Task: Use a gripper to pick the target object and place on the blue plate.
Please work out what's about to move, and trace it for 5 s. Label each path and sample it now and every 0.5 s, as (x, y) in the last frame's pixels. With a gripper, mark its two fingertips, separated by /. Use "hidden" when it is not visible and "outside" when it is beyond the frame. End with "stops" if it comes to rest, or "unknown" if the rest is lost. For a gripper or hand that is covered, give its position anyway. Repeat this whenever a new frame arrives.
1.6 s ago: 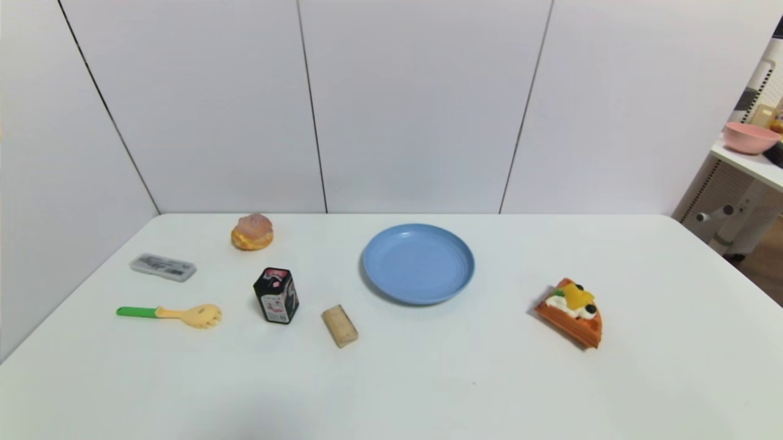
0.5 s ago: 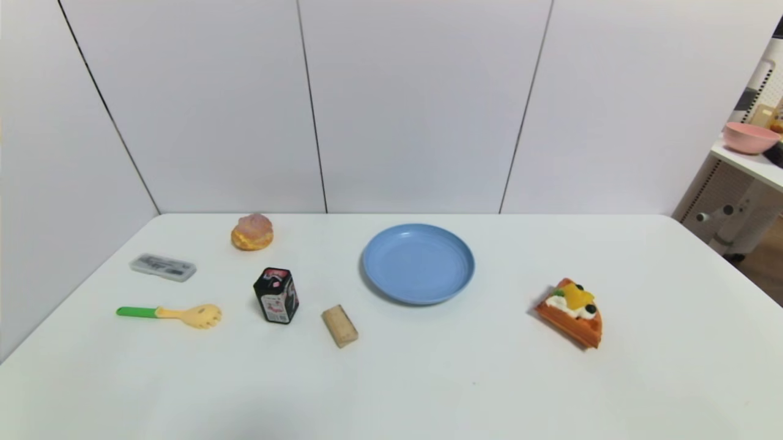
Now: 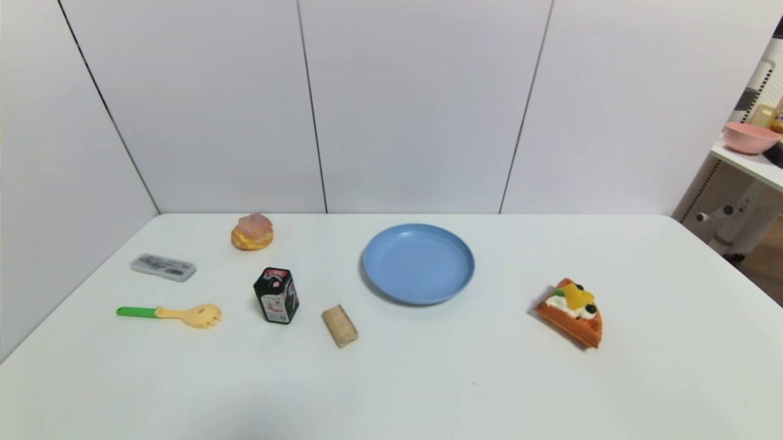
pink-topped cream puff: (252, 232) (252, 232) (252, 232) (252, 232) (252, 232) (252, 232) (252, 232) (252, 232) (252, 231) (263, 208) (322, 155)
robot's left gripper: outside outside outside/(84, 79) (157, 109)/(223, 124) (212, 176)/(263, 184) (222, 209)/(270, 205) (231, 220)/(276, 215) (234, 227)/(278, 222) (245, 230)/(270, 227) (244, 191)/(264, 190) (342, 149)/(361, 149)

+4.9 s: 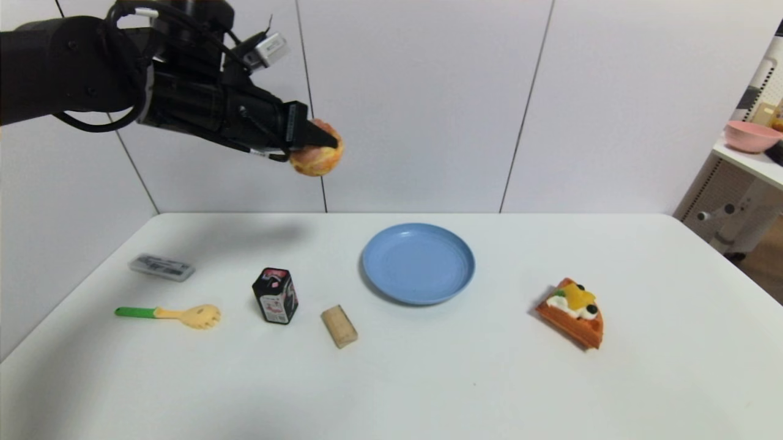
pink-topped cream puff: (314, 148) (371, 204) (427, 260) (430, 266) (426, 264) stops
robot's left gripper: (322, 144)/(342, 143) (427, 210)/(446, 218) (435, 257)/(452, 266) (425, 248)/(455, 264) (419, 203)/(459, 218) (365, 109)/(422, 126) (57, 156)/(154, 185) outside/(68, 398) outside outside outside

